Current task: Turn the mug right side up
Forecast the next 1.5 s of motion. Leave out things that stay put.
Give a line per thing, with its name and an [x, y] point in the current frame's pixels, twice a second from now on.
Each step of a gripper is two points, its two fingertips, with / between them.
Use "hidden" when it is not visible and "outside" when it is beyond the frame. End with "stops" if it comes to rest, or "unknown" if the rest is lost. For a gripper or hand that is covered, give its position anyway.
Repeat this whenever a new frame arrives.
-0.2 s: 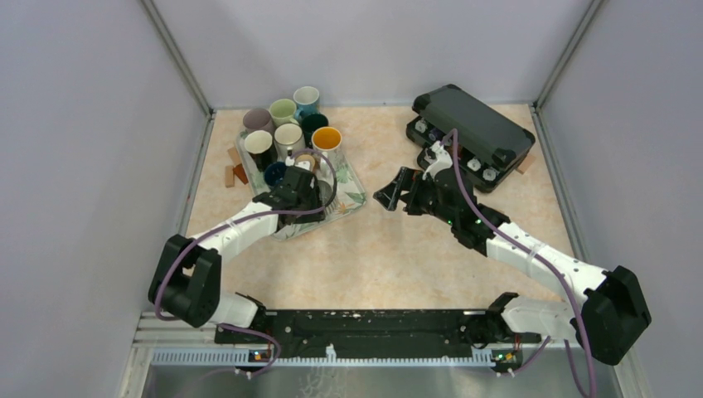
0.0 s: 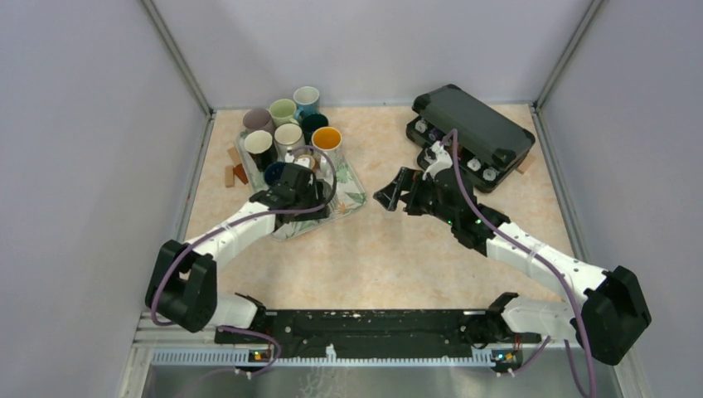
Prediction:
robot's left gripper: [308, 214]/[328, 212] [310, 182]/[338, 182] [313, 169]/[340, 172] [315, 167]/[342, 170]
robot's right gripper: [375, 194]/[400, 196] [374, 183]/[400, 184] [376, 176]/[401, 173] [378, 173]/[404, 170]

